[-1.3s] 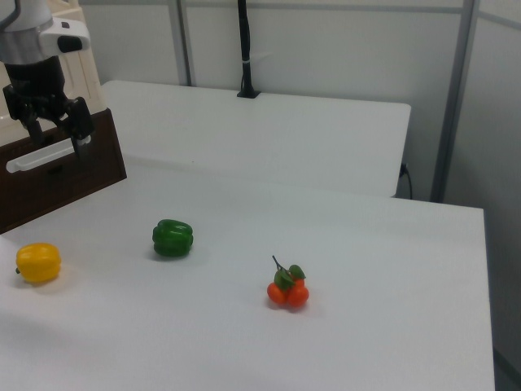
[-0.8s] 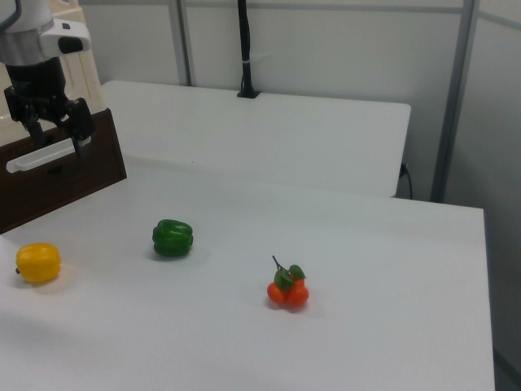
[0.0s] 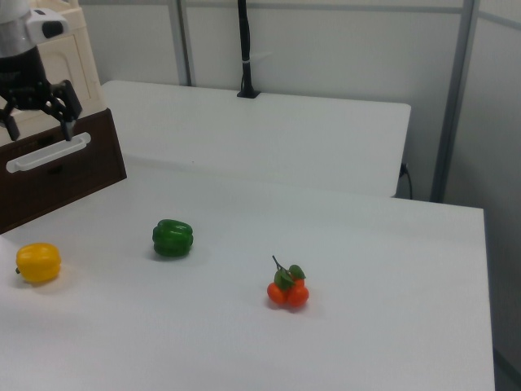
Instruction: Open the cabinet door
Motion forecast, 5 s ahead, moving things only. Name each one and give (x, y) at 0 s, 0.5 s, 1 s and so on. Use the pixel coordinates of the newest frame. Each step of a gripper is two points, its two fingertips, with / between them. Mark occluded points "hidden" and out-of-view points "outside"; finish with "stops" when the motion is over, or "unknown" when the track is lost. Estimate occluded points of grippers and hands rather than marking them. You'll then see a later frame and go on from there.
cream cabinet door: (31, 82) (31, 82) (31, 82) (31, 82) (31, 82) (31, 82) (31, 82) (32, 83) (38, 86) (44, 89) (60, 90)
gripper: (69, 139)/(20, 138) (40, 114)/outside (4, 101)/outside outside outside outside outside outside outside (14, 102)/(9, 103) (56, 107)/(53, 107)

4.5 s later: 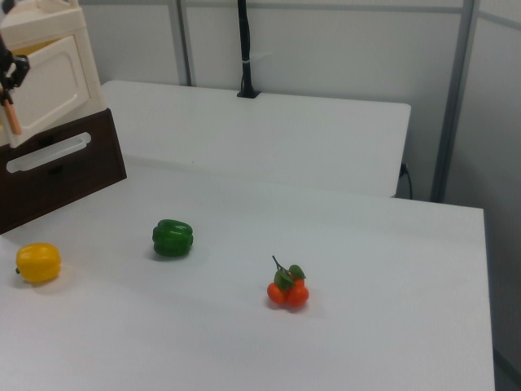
cream cabinet door: (43, 89) (59, 90) (75, 91) (81, 91) (81, 91) (84, 90) (93, 88) (103, 85) stops
gripper: (11, 102)/(6, 103) (53, 106)/(51, 107) (95, 99)/(92, 100) (117, 98)/(114, 99) (78, 111)/(75, 112) (53, 103)/(50, 104) (76, 94)/(73, 95) (106, 84)/(103, 84) (100, 117)/(76, 117) (80, 140)/(26, 136) (70, 143)/(26, 129)

